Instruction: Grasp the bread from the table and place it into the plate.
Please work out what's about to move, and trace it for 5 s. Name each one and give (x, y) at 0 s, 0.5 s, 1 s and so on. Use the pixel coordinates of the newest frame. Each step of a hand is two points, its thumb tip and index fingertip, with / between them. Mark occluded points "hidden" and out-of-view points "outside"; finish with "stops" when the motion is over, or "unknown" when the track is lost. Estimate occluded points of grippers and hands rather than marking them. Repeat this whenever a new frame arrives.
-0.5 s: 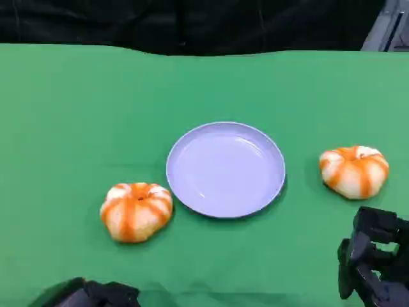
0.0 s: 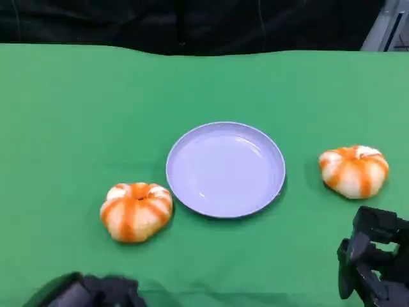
orange-striped bread roll: (136, 212) (136, 212) (136, 212) (137, 211) (139, 209) (140, 207) (139, 207) (136, 208) (132, 210) (127, 210) (123, 201)
left robot hand: outside outside (132, 237)/(134, 153) (135, 235)/(137, 157) (140, 232)/(143, 162) (144, 230)/(148, 168) (142, 233)/(149, 177) (138, 231)/(144, 188) (141, 224)/(144, 194) (138, 223)/(134, 199) (135, 217)/(131, 191)
right robot hand: (346, 242)/(355, 246) (343, 242)/(353, 247) (340, 242)/(351, 247) (339, 244)/(349, 249) (339, 246)/(349, 251) stops

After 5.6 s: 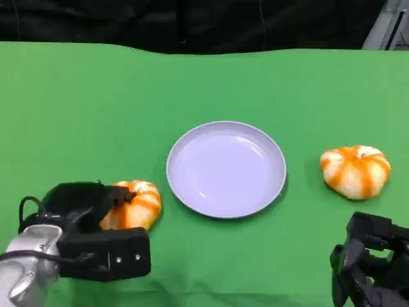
orange-striped bread roll: (127, 209) (127, 208) (130, 207) (156, 174) (181, 142) (200, 144) (209, 171) (213, 181) stops
left robot hand: (129, 232)/(134, 195) (130, 232)/(135, 194) (135, 228)/(135, 195) (158, 200)/(159, 165) (182, 172)/(183, 134) (196, 173)/(202, 139) (193, 186)/(206, 146) (175, 183)/(194, 150) (150, 173)/(171, 164) (108, 233)/(111, 238) (103, 259)/(98, 269)
right robot hand: (338, 248)/(348, 252) (339, 248)/(349, 252) (340, 249)/(350, 253) (339, 249)/(349, 254) (338, 250)/(348, 254) (332, 252)/(342, 256) (327, 253)/(337, 257) (325, 252)/(336, 256) (324, 249)/(334, 253) (336, 244)/(346, 248) (342, 240)/(352, 245)

